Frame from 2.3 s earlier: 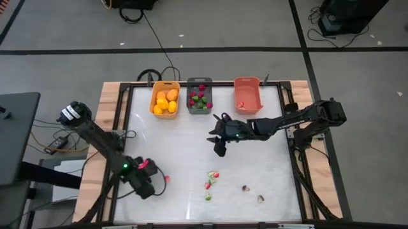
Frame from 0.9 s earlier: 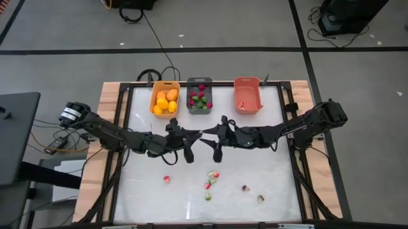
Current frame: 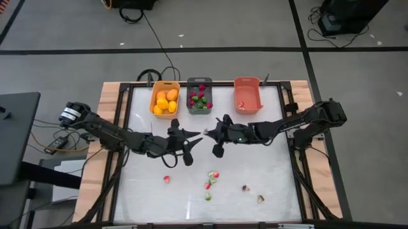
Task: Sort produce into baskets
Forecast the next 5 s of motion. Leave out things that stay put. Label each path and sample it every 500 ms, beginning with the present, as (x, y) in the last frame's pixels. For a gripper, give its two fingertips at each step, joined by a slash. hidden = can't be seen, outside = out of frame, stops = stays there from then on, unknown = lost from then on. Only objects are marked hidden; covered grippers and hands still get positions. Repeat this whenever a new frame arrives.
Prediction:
pale red strawberry: (206, 132) hidden hidden hidden (248, 101) stops
pink strawberry: (167, 179) (167, 179) (167, 179) (167, 179) (167, 179) (168, 178) (175, 172) (188, 161) (201, 150) (206, 141) (222, 118)
robot's left gripper: (201, 132)/(203, 137) (188, 136)/(191, 144) (180, 153)/(182, 161) (173, 163)/(174, 171) (166, 171)/(166, 179) (166, 172)/(167, 180) (180, 168)/(180, 169) (197, 152)/(197, 154) (200, 148)/(200, 150) (200, 152)/(200, 154) (198, 157)/(197, 159)
robot's right gripper: (205, 135)/(206, 134) (227, 113)/(227, 112) (242, 101)/(245, 99) (233, 111)/(240, 106) (221, 122)/(226, 116) (219, 127)/(224, 120) (215, 135)/(220, 128) (210, 155)/(211, 146) (202, 157)/(202, 147) (202, 147)/(202, 146) (230, 113)/(230, 113)

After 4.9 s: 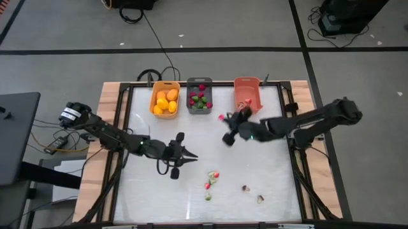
pink strawberry: (222, 118) hidden hidden (244, 104) (244, 104) (244, 104) (244, 104) hidden hidden hidden hidden
red and white strawberry: (216, 174) (216, 174) (216, 174) (216, 174) (216, 175) (218, 166) hidden hidden hidden hidden (254, 102)
robot's left gripper: (198, 157)/(198, 160) (197, 164)/(197, 166) (204, 160)/(203, 166) (211, 171)/(210, 178) (212, 169)/(211, 175) (212, 166)/(212, 172) (210, 170)/(209, 176) (211, 163)/(210, 169) (211, 162)/(211, 168) (211, 168)/(210, 174) (212, 169)/(210, 175)
robot's right gripper: (222, 121)/(222, 120) (244, 104)/(247, 101) (231, 115)/(239, 107) (219, 161)/(221, 151) (217, 179)/(217, 169) (217, 163)/(218, 162) (241, 110)/(242, 108) (247, 98)/(252, 94) (242, 109)/(245, 105) (232, 121)/(236, 117) (229, 125)/(232, 121)

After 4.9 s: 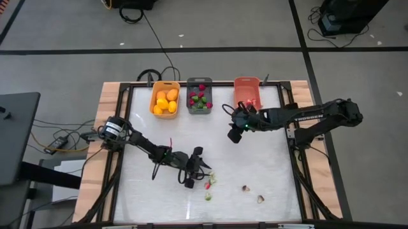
pale green strawberry: (212, 175) (213, 175) (214, 174) (216, 170) (218, 167) hidden hidden hidden (248, 106) stops
red strawberry: (207, 186) (207, 186) (207, 186) (206, 187) (206, 188) (206, 188) (206, 188) (206, 187) (207, 182) (210, 179) (214, 168)
robot's left gripper: (212, 169)/(210, 175) (213, 172)/(211, 178) (214, 172)/(214, 173) (218, 168)/(218, 168) (218, 168)/(218, 168) (216, 171)/(216, 176) (216, 173)/(215, 177) (212, 185)/(209, 191) (210, 184)/(207, 190) (209, 177)/(208, 179) (216, 169)/(216, 169)
robot's right gripper: (229, 125)/(232, 121) (229, 126)/(232, 122) (227, 140)/(230, 136) (219, 170)/(220, 164) (219, 168)/(219, 167) (232, 133)/(232, 132) (249, 101)/(252, 99) (243, 109)/(248, 104) (235, 129)/(239, 124) (234, 134)/(238, 128) (232, 145)/(235, 139)

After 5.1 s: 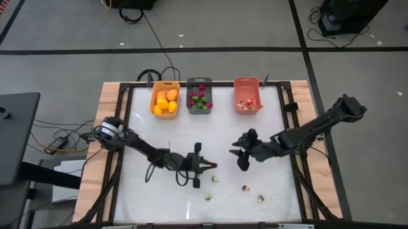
red strawberry: (215, 165) hidden hidden hidden (218, 156) (222, 150) (239, 125) hidden hidden hidden (247, 107)
robot's left gripper: (217, 166)/(217, 167) (220, 151)/(220, 152) (220, 153)/(220, 154) (220, 154)/(220, 155) (221, 150)/(220, 155) (221, 148)/(221, 155) (218, 153)/(219, 160) (216, 155)/(217, 161) (214, 173)/(211, 179) (213, 174)/(211, 181) (216, 176)/(214, 182)
robot's right gripper: (230, 151)/(233, 145) (221, 162)/(223, 155) (219, 164)/(221, 156) (216, 158)/(218, 151) (217, 156)/(217, 156) (222, 151)/(222, 151) (240, 127)/(240, 127) (247, 106)/(250, 105) (236, 118)/(242, 113) (226, 137)/(230, 130) (222, 146)/(226, 139)

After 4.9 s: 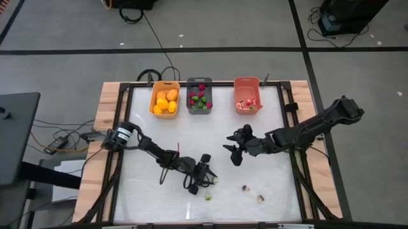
green and white strawberry: (215, 180) (223, 180) hidden hidden hidden hidden hidden hidden (251, 103) stops
robot's left gripper: (217, 177)/(215, 184) (217, 175)/(217, 175) (218, 169)/(217, 172) (217, 169)/(217, 171) (217, 169)/(217, 171) (217, 169)/(217, 172) (217, 171)/(216, 173) (215, 172)/(214, 174) (207, 189)/(206, 191) (210, 191)/(205, 200) (210, 195)/(206, 201)
robot's right gripper: (223, 145)/(227, 138) (222, 158)/(225, 150) (227, 187)/(226, 178) (225, 185)/(225, 182) (226, 175)/(226, 175) (234, 124)/(234, 124) (246, 99)/(247, 98) (239, 107)/(245, 101) (235, 133)/(240, 127) (236, 140)/(240, 133) (236, 140)/(240, 133)

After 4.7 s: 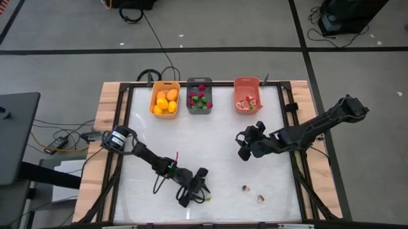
light green strawberry: (208, 197) (210, 200) (218, 188) (225, 172) (228, 168) (227, 163) hidden hidden (244, 101) stops
robot's left gripper: (210, 193)/(206, 201) (211, 197)/(208, 202) (217, 189)/(216, 190) (225, 169)/(225, 170) (227, 168)/(227, 169) (227, 162)/(227, 166) (224, 156)/(226, 165) stops
robot's right gripper: (236, 140)/(240, 133) (236, 140)/(240, 133) (232, 156)/(235, 149) (229, 171)/(230, 164) (228, 170)/(229, 164) (228, 164)/(228, 163) (239, 121)/(239, 121) (245, 103)/(250, 100) (238, 150)/(239, 142) (248, 189)/(248, 181) (247, 193)/(247, 186)

